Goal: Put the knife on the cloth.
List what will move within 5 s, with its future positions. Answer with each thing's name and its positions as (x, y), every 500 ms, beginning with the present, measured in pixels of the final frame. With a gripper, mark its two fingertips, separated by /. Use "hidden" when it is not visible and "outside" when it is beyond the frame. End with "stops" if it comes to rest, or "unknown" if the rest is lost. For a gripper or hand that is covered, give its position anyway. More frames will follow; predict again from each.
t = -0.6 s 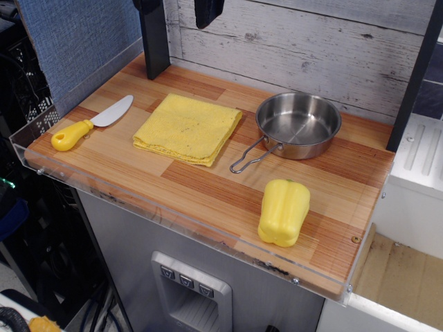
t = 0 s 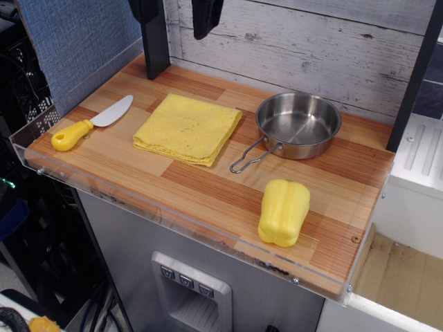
toy knife with yellow handle: (91, 124) (91, 124) (91, 124) (91, 124) (91, 124) (91, 124) (91, 124) (91, 123) (97, 103) (122, 67) (165, 89)
black robot gripper: (144, 22)/(199, 37) (119, 39)/(170, 53) (94, 56)/(140, 68) (72, 74)/(114, 85) (62, 98)/(101, 110) (54, 119)/(90, 132) (53, 134)/(87, 146) (60, 135)/(83, 144) (65, 117)/(90, 126) (89, 85)/(117, 91) (132, 106)/(159, 113)

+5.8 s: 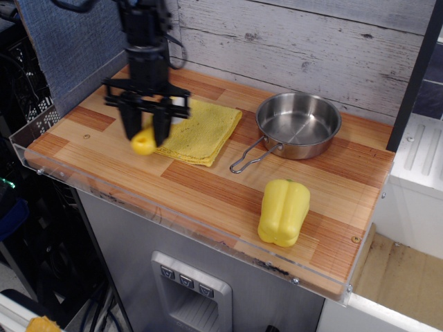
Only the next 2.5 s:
toy knife with yellow handle: (164, 123) (165, 106) (164, 101) (165, 110) (168, 117) (171, 124)
black robot gripper: (133, 139)/(160, 145) (133, 123)/(161, 130) (131, 118)/(159, 125) (131, 123)/(161, 130) (134, 123)/(169, 131) (137, 123)/(177, 133)

